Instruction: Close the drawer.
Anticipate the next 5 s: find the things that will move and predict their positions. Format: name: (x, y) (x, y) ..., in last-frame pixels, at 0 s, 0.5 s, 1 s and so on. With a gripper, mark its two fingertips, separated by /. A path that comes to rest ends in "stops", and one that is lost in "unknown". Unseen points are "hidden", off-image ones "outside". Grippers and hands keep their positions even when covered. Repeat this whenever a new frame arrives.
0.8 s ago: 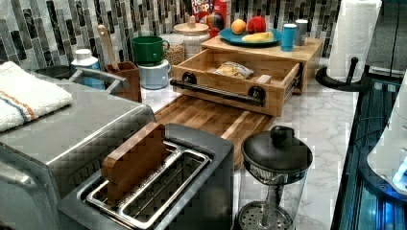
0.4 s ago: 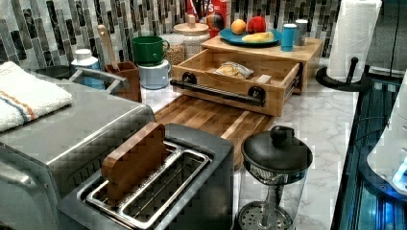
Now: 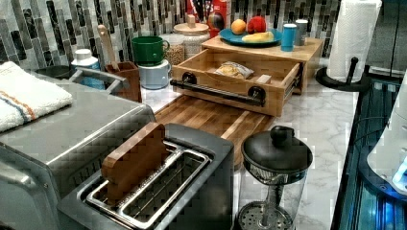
wooden drawer with black handle: (236, 79) (236, 79) (236, 79) (236, 79) (236, 79) (236, 79) (237, 78) (243, 72) (251, 65) (257, 60) (259, 59)
black robot gripper: (198, 22)/(209, 20) (194, 33)/(214, 30) (189, 50)/(202, 49) (185, 68)/(190, 67) (198, 96)/(202, 95) (214, 119)/(217, 118) (215, 112)/(218, 111) (222, 103)/(224, 103) (232, 92)/(235, 91) (240, 85)/(243, 84) (242, 83)/(245, 83)

